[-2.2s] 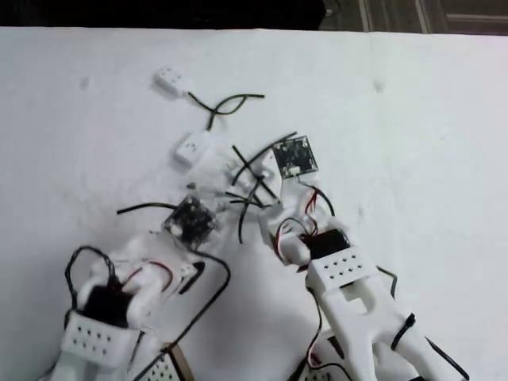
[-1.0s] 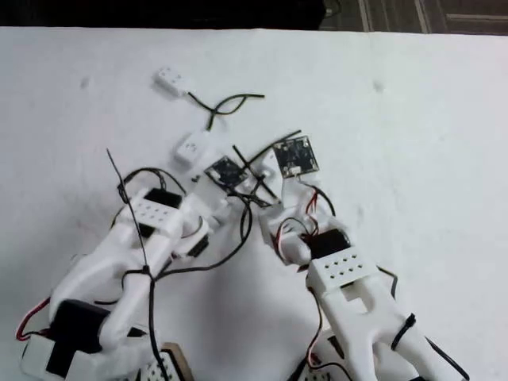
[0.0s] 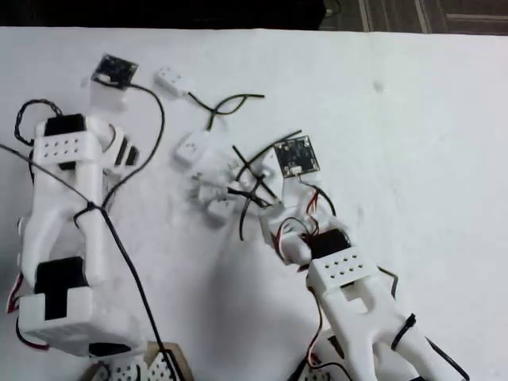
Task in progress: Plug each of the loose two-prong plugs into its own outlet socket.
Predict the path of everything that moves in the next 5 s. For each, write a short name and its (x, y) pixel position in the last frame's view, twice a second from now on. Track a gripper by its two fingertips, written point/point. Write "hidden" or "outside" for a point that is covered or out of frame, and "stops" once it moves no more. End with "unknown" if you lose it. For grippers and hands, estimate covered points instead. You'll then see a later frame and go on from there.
left gripper: (125, 153)/(136, 161) (129, 141)/(150, 153) (164, 137)/(187, 151) (184, 140)/(198, 150) (173, 129)/(184, 137) (161, 160)/(172, 169) (161, 218)/(172, 227) (158, 239)/(169, 249) (159, 243)/(170, 252) (164, 245)/(175, 255) (180, 250)/(190, 260)

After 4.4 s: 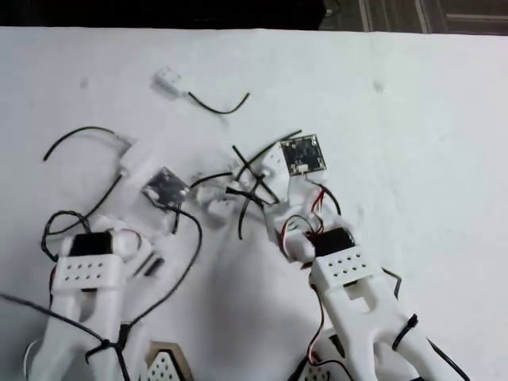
left gripper: (160, 244)/(171, 254) (177, 249)/(187, 259) (187, 251)/(196, 262) (176, 251)/(186, 263) (179, 253)/(191, 265) (162, 239)/(182, 256) (158, 195)/(179, 209) (165, 142)/(187, 152) (179, 103)/(200, 113) (186, 102)/(206, 113) (193, 102)/(212, 113)
right gripper: (276, 209)/(283, 206) (280, 208)/(286, 206) (282, 208)/(288, 206) stops

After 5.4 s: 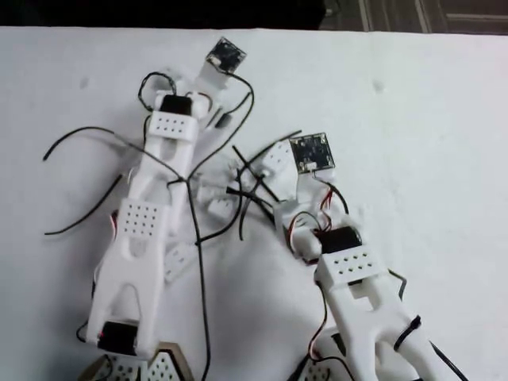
white socket with black wire: (171, 83) (174, 83) (176, 83) (174, 82) (173, 82) (172, 81) (172, 81) (172, 81) (172, 81) (171, 80) (183, 87)
left gripper: (197, 102)/(214, 113) (190, 94)/(204, 102) (181, 83)/(193, 88) (169, 75)/(182, 80) (159, 80)/(171, 86) (143, 83)/(154, 89) (102, 76)/(112, 79) (61, 69)/(70, 69) (35, 66)/(43, 64) (33, 68)/(40, 67) (16, 71)/(24, 70)
right gripper: (285, 207)/(291, 205) (285, 207)/(291, 205) (285, 207)/(291, 205) (286, 204)/(292, 202) (287, 198)/(294, 195) (285, 186)/(293, 183) (266, 153)/(279, 150) (248, 121)/(266, 117) (238, 103)/(255, 99) (240, 106)/(248, 104) (248, 106)/(253, 104)

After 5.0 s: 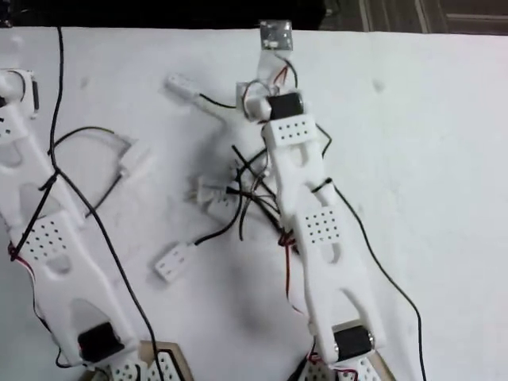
white socket with black wire: (183, 87) (248, 121) (245, 143) stops
left gripper: (16, 71)/(24, 70) outside outside outside (29, 189)/(36, 189) (56, 211)/(63, 211) (83, 234)/(90, 234) (89, 239)/(96, 239) stops
right gripper: (248, 106)/(253, 104) (263, 92)/(268, 90) (282, 75)/(294, 72) (294, 159)/(310, 154) (286, 214)/(302, 203) (289, 221)/(305, 210) (292, 227)/(307, 216) (289, 223)/(301, 214) (284, 217)/(293, 210) (288, 213)/(295, 207) (301, 205)/(310, 200)

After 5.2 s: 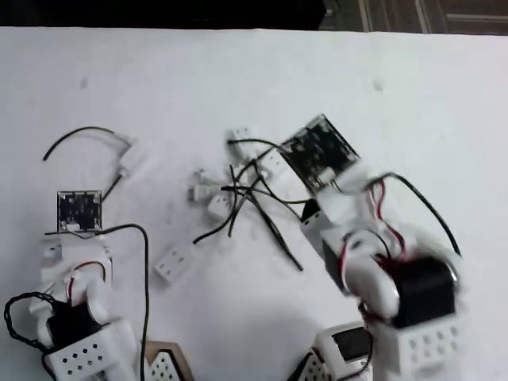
white two-prong plug with black wire: hidden (294, 206) (245, 229) (231, 238) (228, 224) (214, 242) (213, 254) hidden (242, 240) hidden hidden
left gripper: (90, 240)/(97, 240) (95, 209)/(101, 209) (134, 177)/(140, 178) (174, 188)/(180, 189) (173, 202)/(179, 203) (180, 198)/(186, 199) (203, 215)/(209, 218) (210, 244)/(215, 248) (184, 261)/(189, 265) (140, 235)/(146, 237) (132, 231)/(142, 237)
right gripper: (308, 200)/(317, 195) (283, 209)/(295, 203) (232, 231)/(244, 222) (217, 236)/(229, 225) (213, 221)/(226, 211) (199, 242)/(211, 230) (198, 253)/(212, 240) (204, 249)/(215, 238) (220, 233)/(230, 225) (222, 223)/(232, 217) (235, 212)/(245, 208)

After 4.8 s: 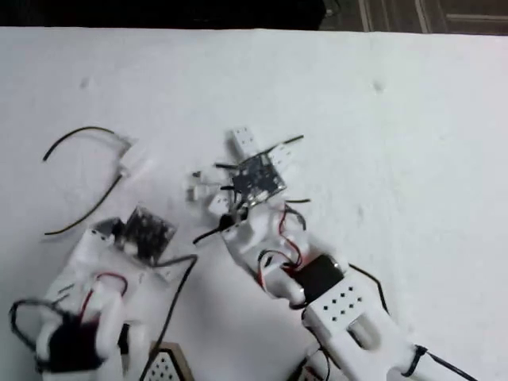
white socket with black wire: (176, 261) (179, 259) (192, 247) (207, 238) (214, 238) hidden hidden hidden hidden hidden hidden
left gripper: (113, 219)/(120, 221) (155, 241)/(168, 251) (174, 233)/(185, 243) (184, 223)/(193, 231) (157, 220)/(165, 226) (120, 237)/(128, 240) (122, 241)/(129, 244) stops
right gripper: (223, 217)/(233, 212) (248, 208)/(258, 204) (251, 207)/(261, 203) (254, 207)/(263, 203) (239, 216)/(249, 211) (205, 235)/(215, 229) (194, 233)/(204, 227) stops

